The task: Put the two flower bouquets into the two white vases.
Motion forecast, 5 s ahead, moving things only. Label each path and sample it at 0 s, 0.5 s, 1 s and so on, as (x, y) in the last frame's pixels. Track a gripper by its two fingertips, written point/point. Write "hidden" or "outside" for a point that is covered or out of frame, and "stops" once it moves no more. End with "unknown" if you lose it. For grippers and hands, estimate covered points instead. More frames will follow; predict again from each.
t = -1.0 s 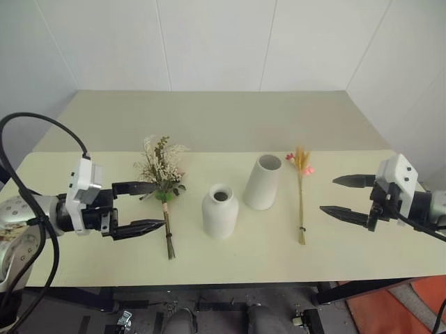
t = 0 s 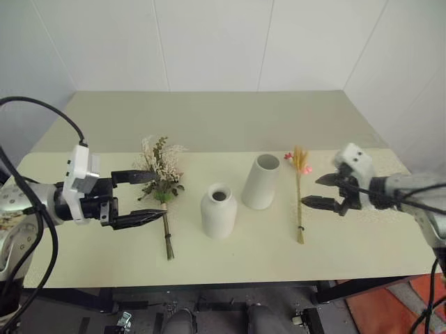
wheat bouquet with pink flowers: (300, 189) (300, 189) (311, 170) (315, 42) (281, 98) (262, 121) (264, 122) stops
mixed white flower bouquet with green leaves: (164, 189) (164, 189) (164, 189) (164, 189) (164, 189) (162, 173) (156, 132) (151, 91) (165, 52) (223, 61) (240, 85)
left gripper: (158, 175)/(167, 212) (165, 167)/(171, 205) (164, 168)/(171, 205) (163, 169)/(168, 207) (157, 174)/(163, 209) (150, 171)/(157, 198) (151, 149)/(156, 167) (152, 128)/(156, 135) (176, 93)/(181, 97) (229, 107)/(233, 112) (236, 141)/(239, 147)
right gripper: (315, 182)/(300, 200) (298, 165)/(291, 199) (312, 169)/(309, 173) (304, 65)/(299, 66) (291, 125)/(279, 132) (292, 150)/(275, 165) (296, 144)/(280, 164) (300, 139)/(285, 162) (305, 145)/(291, 171) (316, 170)/(309, 201) (318, 173)/(311, 202)

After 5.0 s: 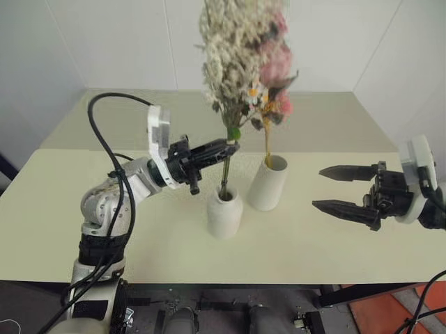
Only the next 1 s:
mixed white flower bouquet with green leaves: (240, 85) (233, 122) (238, 136)
left gripper: (236, 141)/(239, 147) (201, 168)/(210, 189) (137, 175)/(148, 205)

